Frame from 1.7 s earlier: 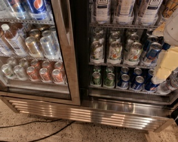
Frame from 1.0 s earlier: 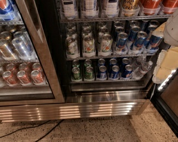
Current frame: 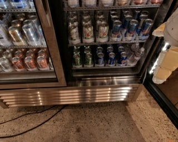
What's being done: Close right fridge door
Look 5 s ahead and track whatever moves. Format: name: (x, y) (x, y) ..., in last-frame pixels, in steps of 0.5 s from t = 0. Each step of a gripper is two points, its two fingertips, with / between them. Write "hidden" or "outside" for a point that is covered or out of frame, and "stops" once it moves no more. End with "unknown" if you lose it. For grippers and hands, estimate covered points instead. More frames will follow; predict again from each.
glass fridge door: (165, 75) (163, 64) (162, 58) (160, 54) (159, 50) (138, 42) (101, 38) (72, 37) (65, 40) (64, 44) (63, 47)

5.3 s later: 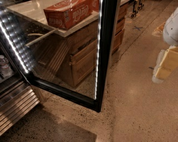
glass fridge door: (63, 50) (63, 52) (63, 53) (63, 53) (63, 53) (63, 53) (63, 53) (63, 53) (63, 53) (74, 53) (85, 54)
robot gripper: (152, 34)/(155, 81) (153, 34)/(156, 81) (148, 33)/(150, 76) (141, 31)/(143, 68) (133, 30)/(135, 60) (132, 35)/(133, 58) (130, 41)/(130, 56) (128, 47)/(129, 52) (128, 49)/(130, 52) (126, 48)/(127, 50) (124, 46)/(125, 49)

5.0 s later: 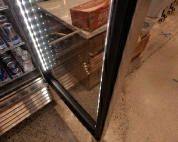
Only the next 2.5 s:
glass fridge door: (85, 54) (103, 52) (105, 53) (99, 55) (110, 49) (104, 46)

